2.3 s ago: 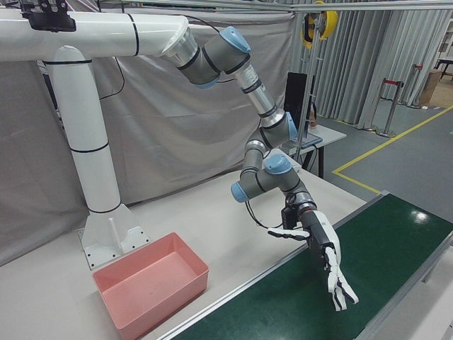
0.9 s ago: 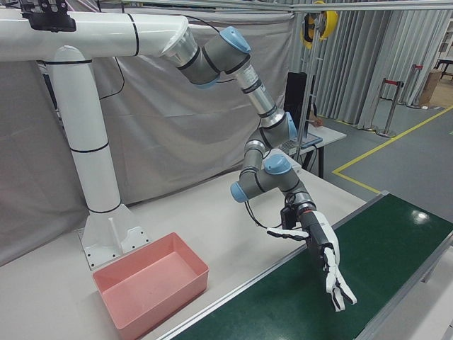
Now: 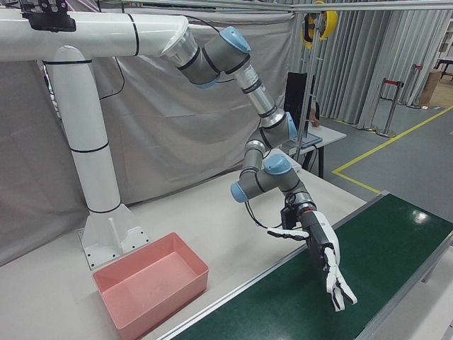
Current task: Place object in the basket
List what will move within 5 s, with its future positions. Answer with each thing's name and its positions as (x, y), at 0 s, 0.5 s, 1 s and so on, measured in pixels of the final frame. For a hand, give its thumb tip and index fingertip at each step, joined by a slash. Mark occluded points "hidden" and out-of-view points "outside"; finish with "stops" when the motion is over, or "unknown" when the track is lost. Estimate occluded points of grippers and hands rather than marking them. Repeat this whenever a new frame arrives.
five-fingered robot hand: (267, 230)/(329, 292) (265, 230)/(327, 291) (264, 228)/(326, 290) (265, 223)/(327, 284) (265, 218)/(328, 278) (266, 220)/(329, 280) (267, 223)/(329, 283) (267, 225)/(329, 286) (266, 228)/(328, 290) stops

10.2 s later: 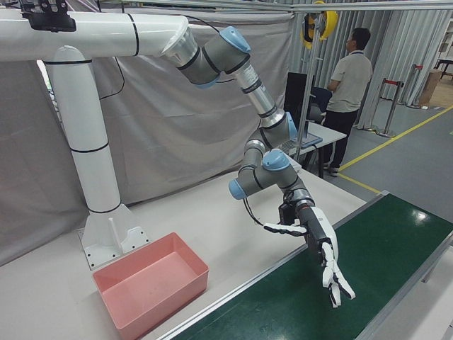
bottle with yellow cap: hidden hidden hidden hidden (177, 339) (181, 338) (186, 337) (191, 337) (195, 336) (199, 336) (203, 334)
five-fingered robot hand: (264, 226)/(326, 286) (264, 227)/(327, 287) (264, 227)/(327, 287) (265, 227)/(327, 289) (266, 229)/(328, 291) (268, 236)/(330, 297) (265, 238)/(327, 299) (264, 238)/(324, 301) (263, 238)/(323, 302) (262, 239)/(321, 303) (260, 242)/(319, 306)

